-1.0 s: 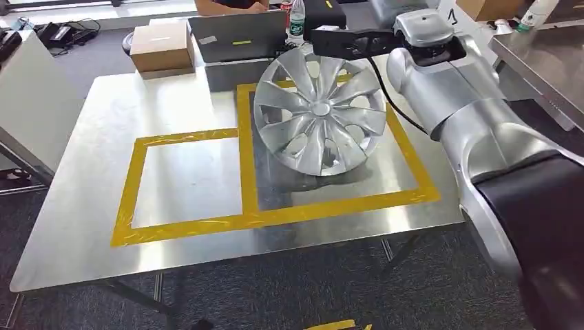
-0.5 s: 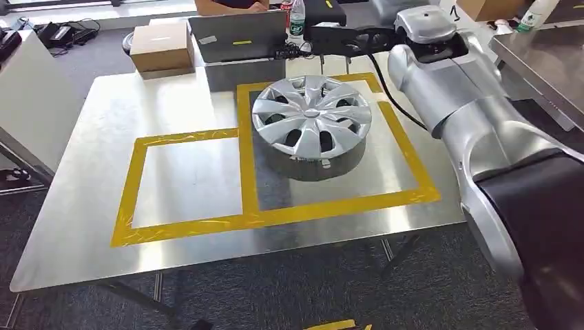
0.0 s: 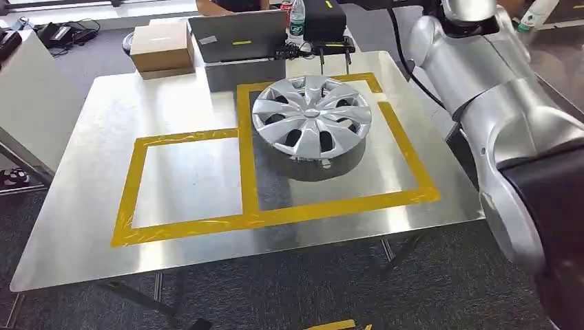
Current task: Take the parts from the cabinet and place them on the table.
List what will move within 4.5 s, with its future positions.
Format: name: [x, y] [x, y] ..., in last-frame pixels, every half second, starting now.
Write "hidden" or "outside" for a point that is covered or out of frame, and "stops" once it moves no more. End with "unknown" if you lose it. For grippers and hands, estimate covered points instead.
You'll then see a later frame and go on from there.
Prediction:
silver hubcap: [312, 117] [313, 115] [301, 107] [309, 95] [309, 80] [316, 66] [329, 56] [333, 51] [326, 45] [324, 44]
robot's right hand: outside outside outside outside outside outside [479, 185] outside outside outside

